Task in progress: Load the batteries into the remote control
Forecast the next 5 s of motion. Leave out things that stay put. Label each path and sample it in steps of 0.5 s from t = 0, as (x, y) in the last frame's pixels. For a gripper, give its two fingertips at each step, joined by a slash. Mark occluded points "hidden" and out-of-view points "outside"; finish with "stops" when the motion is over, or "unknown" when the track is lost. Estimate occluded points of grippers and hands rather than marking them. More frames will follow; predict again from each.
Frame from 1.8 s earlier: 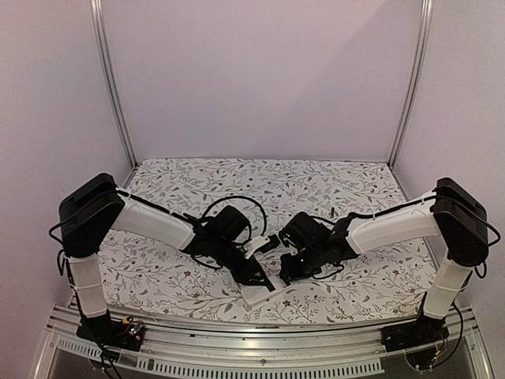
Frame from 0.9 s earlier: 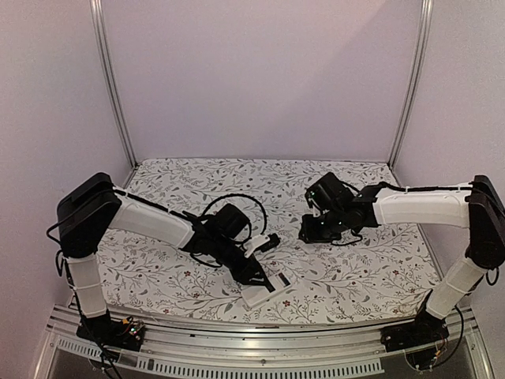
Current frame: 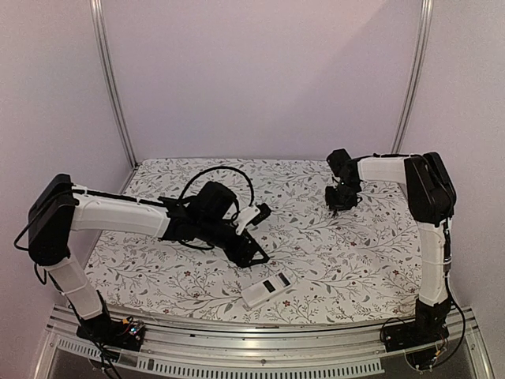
purple battery: (332, 212) (332, 212) (332, 212) (292, 140) (279, 105) (269, 118) (259, 128) (252, 135) (253, 136) hidden hidden
robot's left gripper: (255, 245)/(267, 259) (253, 243)/(266, 257) (253, 243)/(265, 257) (239, 200)/(252, 215) (224, 150)/(239, 175) (252, 149)/(265, 177) (254, 137)/(264, 155) (257, 141)/(262, 149) (256, 142)/(258, 144) (243, 160)/(244, 162) (247, 177)/(248, 179)
robot's right gripper: (332, 208)/(339, 208) (330, 210)/(336, 210) (332, 212)/(333, 212) (286, 120)/(287, 120) (276, 100)/(276, 99) (266, 116)/(266, 114) (254, 127)/(254, 125) (249, 131)/(250, 129) (249, 137)/(253, 128) (264, 128)/(286, 116) (253, 168)/(267, 162)

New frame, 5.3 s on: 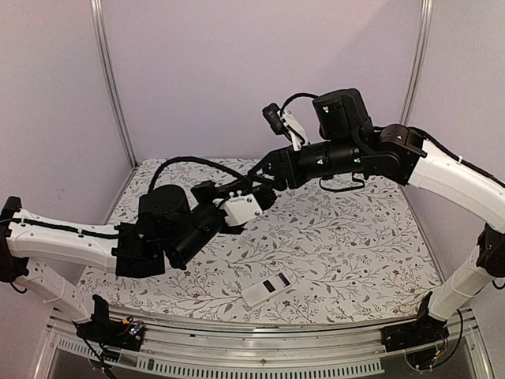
purple battery: hidden (257, 214) (248, 237) (259, 231) (259, 231) (259, 231) hidden hidden hidden hidden (312, 244)
robot's left gripper: (248, 180)/(249, 182) (249, 213)/(250, 215) (242, 233)/(242, 235) (254, 225)/(254, 226) (253, 223)/(253, 224) (259, 209)/(262, 235) (251, 256)/(259, 282) (237, 275)/(247, 295) (236, 272)/(247, 293) (237, 271)/(250, 298) (257, 276)/(267, 305)
robot's right gripper: (249, 175)/(262, 170) (257, 191)/(268, 187) (257, 222)/(266, 218) (261, 229)/(267, 225) (256, 234)/(258, 232) (264, 235)/(266, 234) (294, 268)/(296, 267) (283, 280)/(286, 280) (282, 282)/(284, 282) (284, 277)/(286, 276) (307, 251)/(309, 251)

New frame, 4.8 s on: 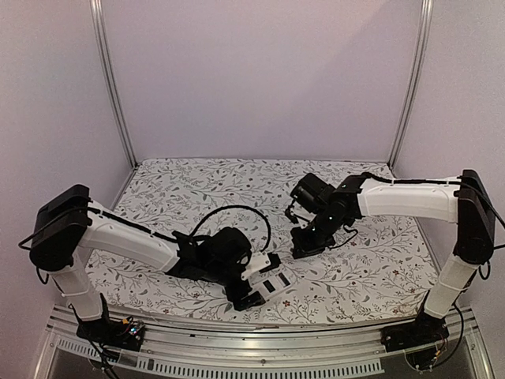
white remote control: (267, 290) (264, 292) (257, 298) (253, 302) (258, 295) stops
purple battery: hidden (313, 244) (314, 244) (313, 243) (310, 242) (301, 234) hidden hidden (273, 249) (273, 250) (273, 236)
purple battery: (284, 280) (283, 285) (279, 298) (273, 311) (274, 306) stops
robot's left gripper: (253, 273)/(264, 302) (266, 277)/(272, 300) (261, 291)/(259, 310) (261, 295)/(252, 313) (267, 283)/(253, 305) (268, 256)/(259, 286) (267, 218)/(271, 247) (269, 228)/(271, 247) (271, 242)/(271, 250) (271, 247)/(271, 250) (269, 235)/(270, 238)
robot's right gripper: (296, 256)/(298, 255) (313, 247)/(315, 246) (316, 247)/(318, 247) (315, 246)/(316, 245) (311, 246)/(313, 245) (303, 238)/(304, 237) (278, 244)/(278, 242) (275, 250)/(275, 248) (276, 252)/(276, 251) (277, 254)/(278, 252) (277, 238)/(282, 221)

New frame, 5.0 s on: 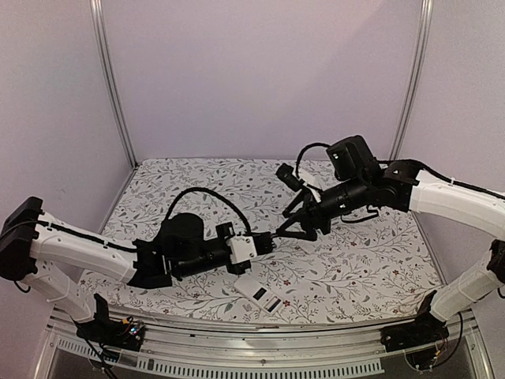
purple battery: (273, 235) (270, 217) (269, 217) (268, 217) (273, 220) (293, 246) (284, 283) (277, 289) (277, 291) stops
purple battery: (274, 306) (274, 306) (274, 306) (274, 306) (274, 306) (274, 306) (274, 306) (274, 306) (275, 305) (279, 300) (281, 298)
robot's left gripper: (269, 234)/(269, 237) (263, 221)/(265, 223) (264, 221)/(265, 223) (264, 220)/(265, 222) (263, 221)/(277, 258) (258, 271)/(252, 305) (252, 279)/(244, 311) (259, 276)/(252, 308) (264, 280)/(257, 307) (262, 283)/(259, 302) (264, 281)/(261, 302)
robot's right gripper: (278, 232)/(284, 215) (285, 205)/(289, 194) (274, 211)/(277, 203) (273, 212)/(274, 210) (280, 214)/(280, 213) (296, 242)/(297, 242) (286, 279)/(287, 278) (277, 286)/(279, 286) stops

